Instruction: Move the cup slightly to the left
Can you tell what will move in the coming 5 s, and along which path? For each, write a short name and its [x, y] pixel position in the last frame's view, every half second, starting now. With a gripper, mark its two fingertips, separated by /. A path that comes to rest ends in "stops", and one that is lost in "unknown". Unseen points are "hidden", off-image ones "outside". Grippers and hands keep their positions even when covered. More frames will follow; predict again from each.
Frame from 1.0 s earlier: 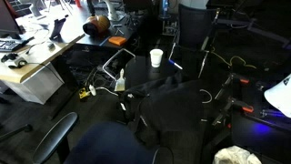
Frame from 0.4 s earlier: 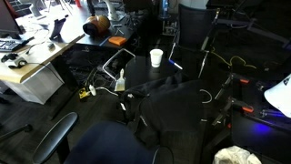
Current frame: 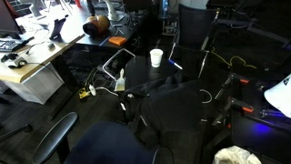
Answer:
gripper: outside outside/[214, 4] [190, 14]/[185, 21] [177, 26]/[171, 33] [172, 33]/[168, 40] [171, 34]/[167, 41] [165, 39]/[160, 45] [160, 46]/[155, 53] [157, 51]/[152, 57] [155, 55]/[151, 60] [153, 57]/[152, 58]

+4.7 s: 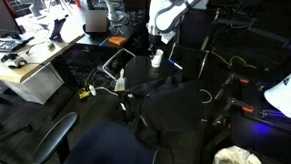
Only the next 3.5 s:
white paper cup: [156, 58] [154, 58] [150, 61] [146, 64] [144, 66] stops
gripper: [154, 56]/[152, 59] [152, 56]/[152, 57] [149, 59]/[149, 59] [145, 63]/[144, 64] [143, 66]/[143, 66] [142, 64]/[142, 68] [139, 54]/[139, 63] [145, 47]/[144, 56]

